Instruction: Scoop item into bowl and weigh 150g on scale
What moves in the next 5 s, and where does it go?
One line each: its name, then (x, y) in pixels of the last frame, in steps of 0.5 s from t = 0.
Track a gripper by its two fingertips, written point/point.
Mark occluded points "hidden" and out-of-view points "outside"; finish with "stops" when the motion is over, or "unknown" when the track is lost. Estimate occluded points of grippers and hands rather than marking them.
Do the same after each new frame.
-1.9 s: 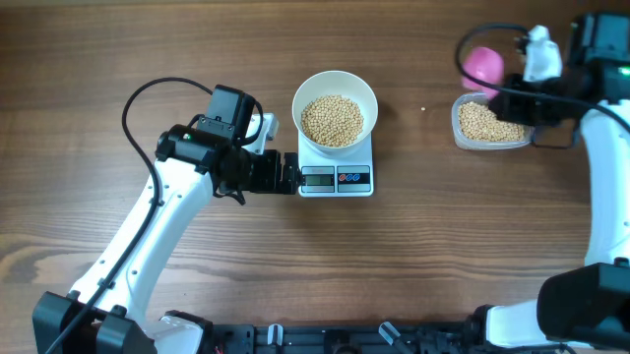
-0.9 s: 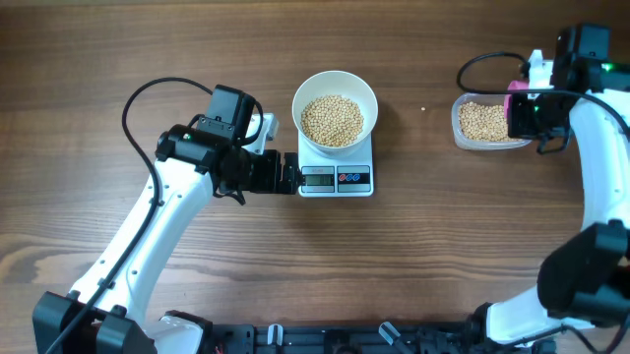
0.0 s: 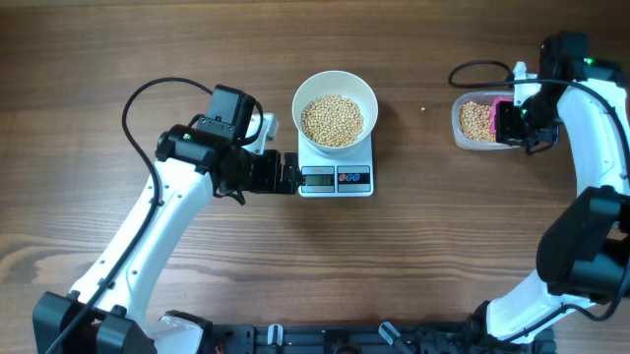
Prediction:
pink plastic scoop: (501, 115) (489, 117) (480, 119) (482, 122) (486, 122) (492, 118) (499, 116) (502, 114) (498, 109) (460, 106) (415, 84)
robot's right gripper: (502, 140)/(502, 140) (487, 139)/(487, 139) (480, 141)/(480, 141) (481, 150)/(481, 150) (483, 147)/(483, 147) (491, 143)/(491, 143) (507, 145)/(508, 145) (512, 146)/(512, 147) (509, 144)/(509, 145) (473, 142)/(473, 142) (433, 121)/(433, 121)

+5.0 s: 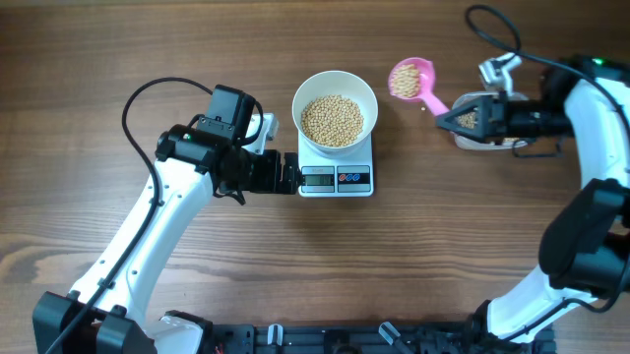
pink plastic scoop: (415, 84) (382, 94) (349, 104) (351, 102) (352, 99) (351, 79) (368, 67) (426, 74) (469, 83) (490, 89) (513, 91)
robot's right gripper: (433, 121)/(433, 121) (378, 123)/(379, 123) (368, 130)/(369, 130) (356, 127)/(356, 127) (370, 123)/(370, 123) (381, 106)/(382, 106) (372, 106)/(372, 105) (448, 108)/(448, 108) (479, 118)/(480, 118) (499, 122)/(499, 122) (525, 131)/(526, 131)

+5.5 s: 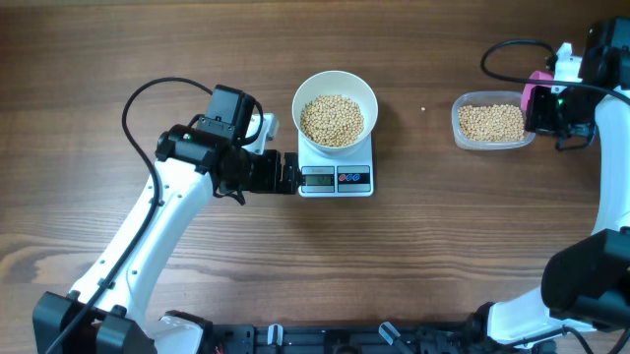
pink plastic scoop: (537, 92) (530, 93) (522, 105) (523, 105) (519, 110) hidden hidden hidden hidden hidden (482, 119)
robot's right gripper: (535, 124)/(535, 124) (525, 118)/(526, 118) (520, 137)/(520, 137) (524, 135)/(524, 135) (516, 137)/(516, 138) (518, 138)/(519, 138) (505, 140)/(505, 140) (498, 142)/(498, 142) (482, 148)/(482, 148) (474, 144)/(474, 144) (483, 141)/(483, 141)

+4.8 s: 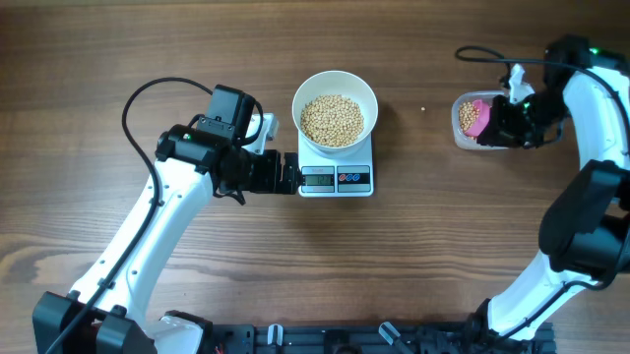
pink plastic scoop: (479, 119) (485, 120) (491, 122) (500, 124) (501, 122) (498, 117) (478, 108) (434, 99) (386, 93) (366, 93) (356, 94)
robot's right gripper: (480, 141)/(480, 141) (488, 142)/(488, 142) (499, 148)/(499, 149) (510, 152)/(510, 153) (513, 153)/(513, 153) (510, 148)/(510, 148) (500, 137)/(500, 137) (457, 130)/(457, 130) (407, 125)/(408, 125) (384, 118)/(384, 118) (372, 131)/(372, 131)

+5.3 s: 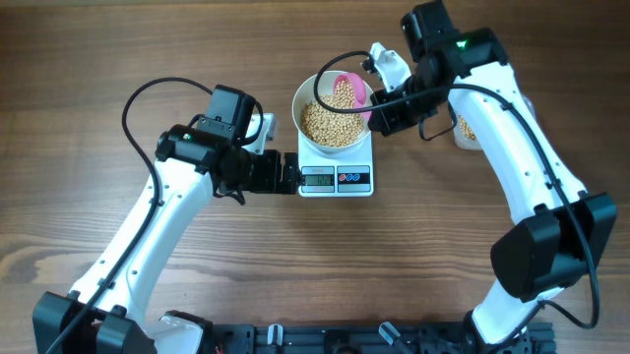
pink plastic scoop: (349, 94) (347, 97) (345, 100) (344, 99) (344, 96) (344, 94) (345, 92) (345, 91) (343, 92) (344, 93) (337, 98)

